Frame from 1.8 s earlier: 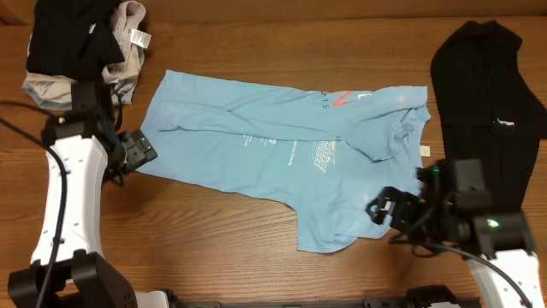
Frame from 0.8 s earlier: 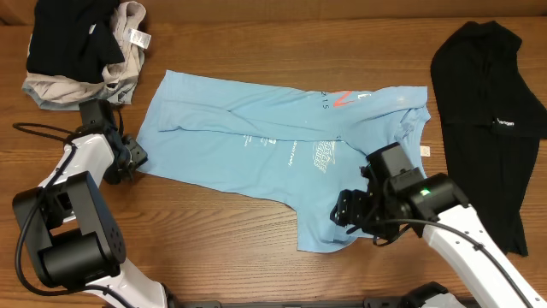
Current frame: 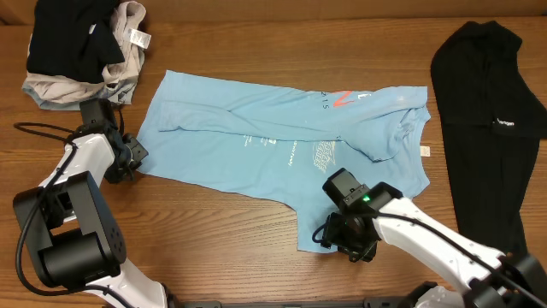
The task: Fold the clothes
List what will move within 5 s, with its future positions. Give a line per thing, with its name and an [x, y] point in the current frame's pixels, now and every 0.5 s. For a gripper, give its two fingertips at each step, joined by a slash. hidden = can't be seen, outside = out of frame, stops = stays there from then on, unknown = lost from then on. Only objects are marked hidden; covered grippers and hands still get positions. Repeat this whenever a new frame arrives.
light blue T-shirt: [295, 149] [296, 150] [290, 149] [289, 139] [288, 131] [286, 126] [284, 125] [283, 127] [290, 130] stops
robot's left gripper: [133, 166]/[133, 165] [134, 172]/[134, 172] [109, 165]/[109, 164] [108, 153]/[108, 152] [118, 136]/[118, 136] [109, 142]/[110, 142] [110, 142]/[110, 142] [101, 122]/[101, 122] [131, 94]/[131, 94] [132, 101]/[143, 98] [124, 116]/[159, 107]
robot's right gripper: [326, 246]/[350, 254] [350, 248]/[350, 248] [379, 223]/[379, 223] [384, 154]/[384, 154] [395, 123]/[395, 123] [422, 142]/[423, 142] [421, 109]/[421, 109] [413, 124]/[413, 124] [414, 121]/[414, 121] [398, 102]/[409, 105] [391, 132]/[407, 136]

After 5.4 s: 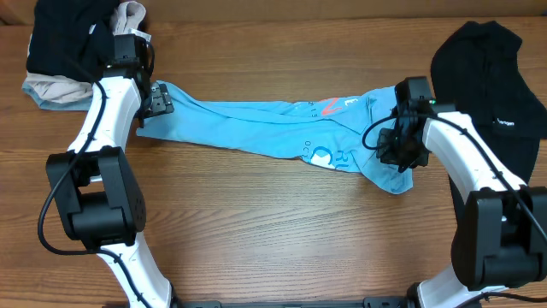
light blue T-shirt: [291, 132] [291, 131] [291, 131] [292, 129] [295, 127] [295, 127] [295, 127] [293, 128] [277, 130] [296, 129] [312, 130]
robot's left gripper: [123, 117]/[160, 108] [123, 117]/[160, 108] [123, 117]/[160, 108] [123, 117]/[160, 108] [122, 118]/[162, 110] [136, 110]/[174, 110] [148, 114]/[183, 116] [168, 126]/[169, 126] [139, 108]/[140, 108] [212, 99]/[212, 99] [281, 113]/[281, 113]
robot's right gripper: [385, 160]/[395, 161] [381, 159]/[388, 160] [391, 141]/[391, 141] [404, 113]/[404, 113] [402, 125]/[429, 129] [394, 112]/[428, 118] [393, 114]/[427, 120] [392, 113]/[416, 118] [378, 125]/[389, 127] stops

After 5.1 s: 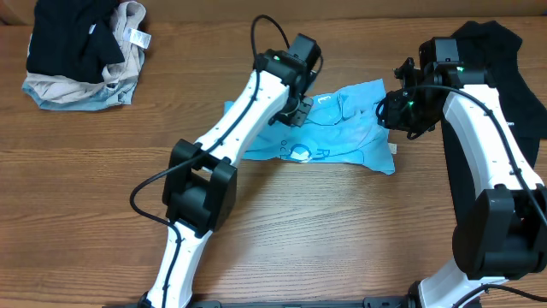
light blue T-shirt: [315, 130] [315, 130] [315, 130] [315, 130] [316, 130] [318, 129] [319, 129] [319, 129] [336, 132] [347, 133] [324, 130]
robot's left gripper: [286, 115]/[288, 116] [269, 103]/[306, 117] [274, 110]/[292, 118] [240, 87]/[260, 91] [229, 82]/[251, 86] [229, 82]/[251, 86] [229, 82]/[251, 86] [229, 82]/[251, 86] [228, 82]/[251, 86] [219, 80]/[244, 85] [196, 74]/[224, 77]
robot's right gripper: [379, 122]/[391, 124] [379, 119]/[391, 121] [374, 126]/[394, 130] [355, 128]/[388, 138] [367, 122]/[396, 134] [374, 125]/[400, 134] [375, 125]/[410, 126] [372, 128]/[392, 131] [386, 136]/[386, 136] [426, 121]/[426, 121] [325, 113]/[325, 113]

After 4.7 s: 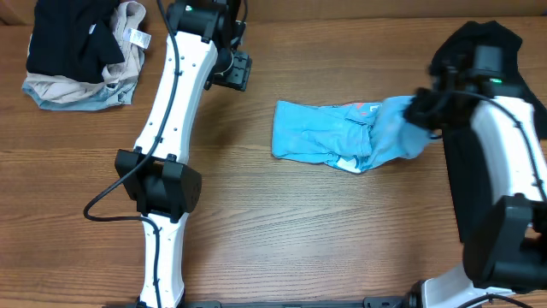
light blue T-shirt: [350, 133] [306, 128] [296, 128] [293, 127] [293, 126] [292, 126] [292, 126] [292, 126] [292, 128] [290, 131] [290, 132]
robot's left gripper: [212, 78]/[239, 84] [185, 70]/[214, 72] [182, 83]/[210, 85] [182, 79]/[211, 81] [182, 78]/[211, 80] [182, 74]/[212, 76] [181, 73]/[211, 75] [180, 73]/[212, 75] [180, 73]/[212, 74] [176, 71]/[208, 73] [187, 77]/[225, 80]
robot's right gripper: [400, 115]/[400, 115] [285, 112]/[285, 112] [276, 113]/[301, 111] [292, 95]/[317, 93] [297, 94]/[297, 94] [261, 93]/[286, 90] [289, 109]/[313, 104] [300, 137]/[312, 133] [281, 152]/[281, 152] [236, 194]/[252, 183] [286, 124]/[313, 122]

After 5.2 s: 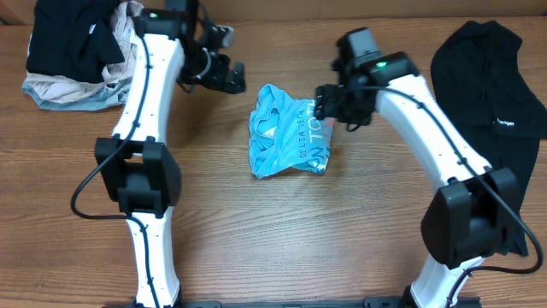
light blue T-shirt: [290, 133] [290, 133] [291, 134] [309, 140] [248, 84] [150, 24] [94, 7] [77, 4] [86, 21] [67, 31] [68, 33]
robot's left gripper: [214, 82]/[247, 88] [253, 112]/[282, 124] [260, 128]/[286, 138] [292, 137]/[292, 137] [240, 57]/[241, 57] outside outside outside [59, 37]/[65, 24] [42, 94]/[67, 64] [16, 25]/[59, 10]
robot's right gripper: [316, 114]/[345, 117] [359, 104]/[394, 115] [365, 103]/[401, 114] stops

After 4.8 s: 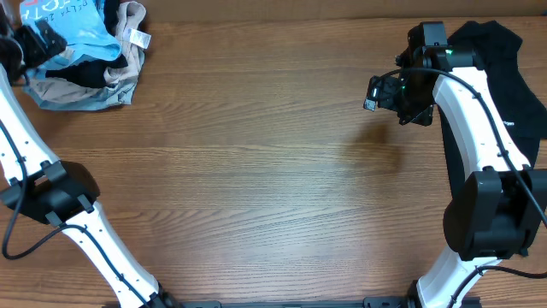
robot's left gripper: [30, 58]/[65, 37] outside [58, 45]/[97, 38] [51, 42]/[93, 33] outside outside stops
robot's right gripper: [366, 106]/[403, 117] [365, 107]/[404, 118] [365, 106]/[404, 117] [370, 95]/[410, 105] [435, 24]/[496, 34] [489, 42]/outside [466, 29]/[537, 39] [388, 43]/[442, 43] [380, 142]/[423, 138] [378, 171]/[418, 165] [377, 177]/[417, 173]

